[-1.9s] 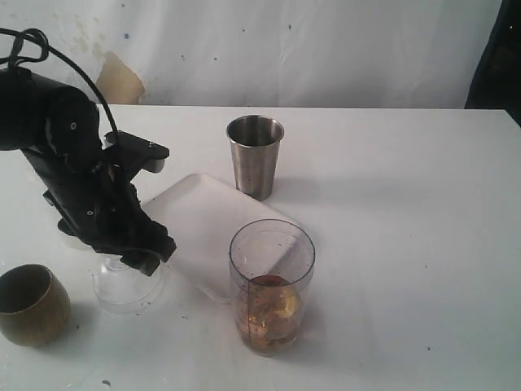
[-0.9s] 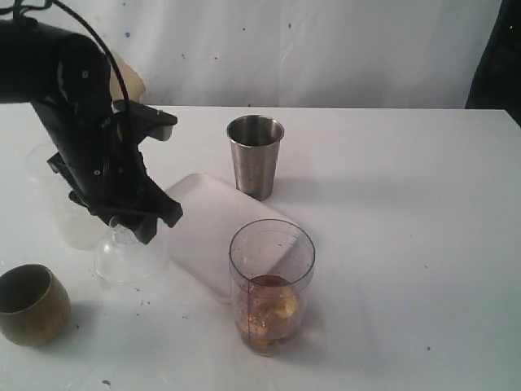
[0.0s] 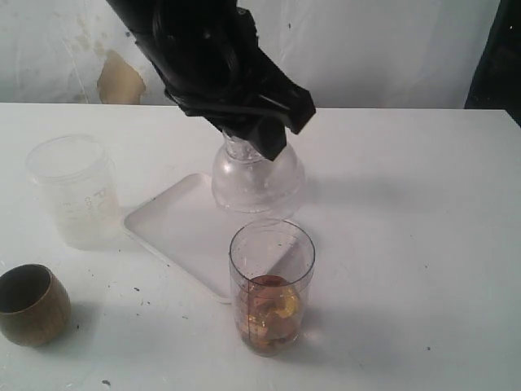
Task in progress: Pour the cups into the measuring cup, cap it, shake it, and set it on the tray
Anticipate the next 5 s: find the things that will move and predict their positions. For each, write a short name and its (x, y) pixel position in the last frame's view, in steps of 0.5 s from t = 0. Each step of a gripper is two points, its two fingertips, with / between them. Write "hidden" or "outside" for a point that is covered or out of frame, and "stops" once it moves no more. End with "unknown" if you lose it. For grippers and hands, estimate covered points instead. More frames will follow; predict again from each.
clear domed shaker lid: (258, 175) (250, 231) (271, 243) stops
robot's left gripper: (240, 131)/(280, 153) (241, 180)/(274, 205) (260, 197)/(292, 222) (265, 193)/(298, 218) (266, 212)/(297, 237) (265, 217)/(296, 242) (265, 215)/(301, 243) (265, 194)/(317, 231) (289, 139)/(308, 150) (129, 85)/(129, 85) outside

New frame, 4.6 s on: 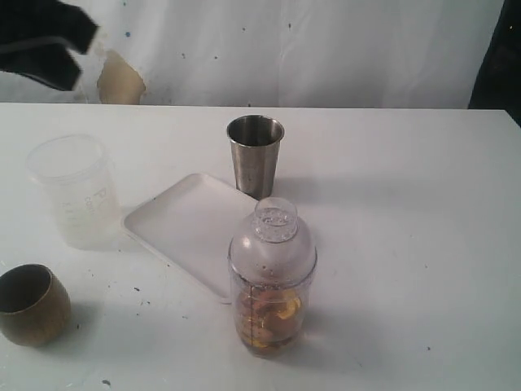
clear domed shaker lid: (273, 246) (273, 246) (273, 246) (273, 246) (273, 246) (273, 246) (273, 246) (273, 246) (269, 241) (247, 242) (234, 245)
clear measuring shaker cup: (272, 288) (272, 288) (272, 288) (272, 288) (272, 288) (272, 288) (272, 288) (272, 288) (267, 283) (246, 285) (234, 289)
robot's left gripper: (72, 81)/(72, 81) outside outside outside outside outside stops
robot's right gripper: outside outside outside outside outside (484, 223)/(485, 222) (322, 351)/(360, 297) (299, 323)/(329, 276) (264, 324)/(288, 266) (229, 315)/(254, 252) (221, 310)/(249, 253)

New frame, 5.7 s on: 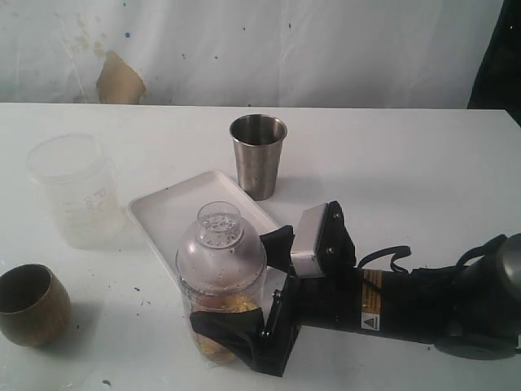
clear domed shaker lid: (221, 251) (219, 251) (207, 246) (234, 170) (265, 103) (265, 103) (255, 111) (234, 108) (221, 112) (172, 121) hidden
clear measuring shaker cup: (221, 294) (220, 294) (209, 292) (233, 237) (263, 187) (263, 193) (249, 206) (230, 201) (219, 202) (198, 207) (217, 170)
robot's right gripper: (191, 320)/(228, 251) (183, 314)/(224, 247) (172, 314)/(209, 256) (183, 262)/(228, 201) (197, 220)/(248, 149) (193, 250)/(236, 171) (164, 238)/(214, 167) (180, 223)/(223, 150) (178, 228)/(213, 150) (141, 186)/(208, 159) (195, 176)/(237, 123)

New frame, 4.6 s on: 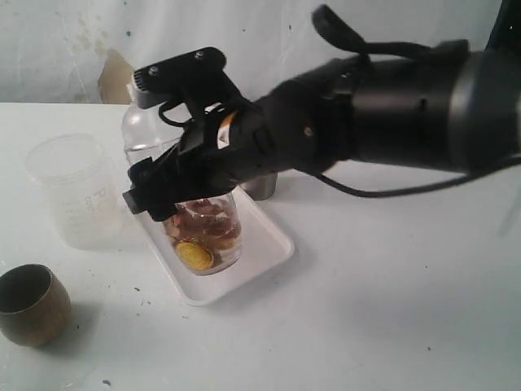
clear domed shaker lid: (155, 121) hidden hidden (80, 108) (84, 108) (91, 106) (91, 98) (83, 90) (77, 90) (73, 92) (70, 94)
clear measuring shaker cup: (190, 205) (224, 161) (193, 124) (163, 86) (167, 78) (166, 71) (160, 59) (149, 46) (139, 43) (130, 44) (125, 44)
robot's right gripper: (140, 193)/(203, 159) (188, 170)/(224, 113) (166, 141)/(166, 75) (155, 113)/(128, 50) (164, 104)/(130, 44) (171, 99)/(132, 44) (161, 89)/(117, 34) (152, 72)/(101, 18) (136, 74)/(80, 25) (134, 74)/(76, 26) (134, 73)/(75, 26)

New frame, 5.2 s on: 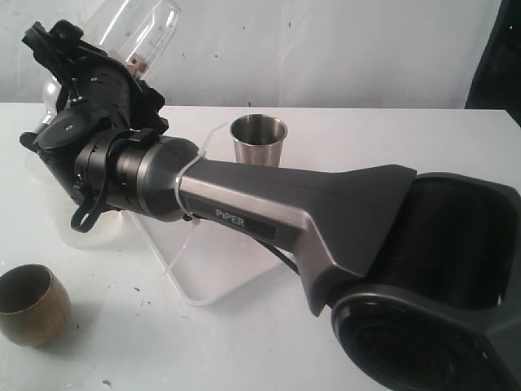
clear domed shaker lid: (70, 94) (63, 80) (71, 65) (142, 41) (175, 48) (196, 104) (210, 145) (196, 156) stops
clear measuring shaker cup: (125, 44) (135, 49) (149, 59) (181, 93) (185, 129) (198, 171) (211, 202) (199, 209) stops
robot's right gripper: (134, 73)/(75, 26) (136, 72)/(78, 25) (136, 74)/(130, 7) (145, 89)/(201, 53) (137, 119)/(195, 102) (166, 148)/(222, 128) (176, 190)/(227, 167) (163, 202)/(212, 171) (160, 205)/(218, 165) (166, 197)/(227, 155) (198, 224)/(255, 184)

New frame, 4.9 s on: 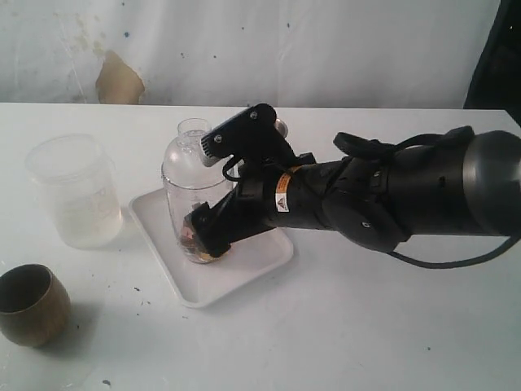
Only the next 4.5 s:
robot's right gripper: (190, 221)/(250, 178) (312, 231)/(313, 230) (440, 222)/(440, 222) outside outside outside outside outside outside outside

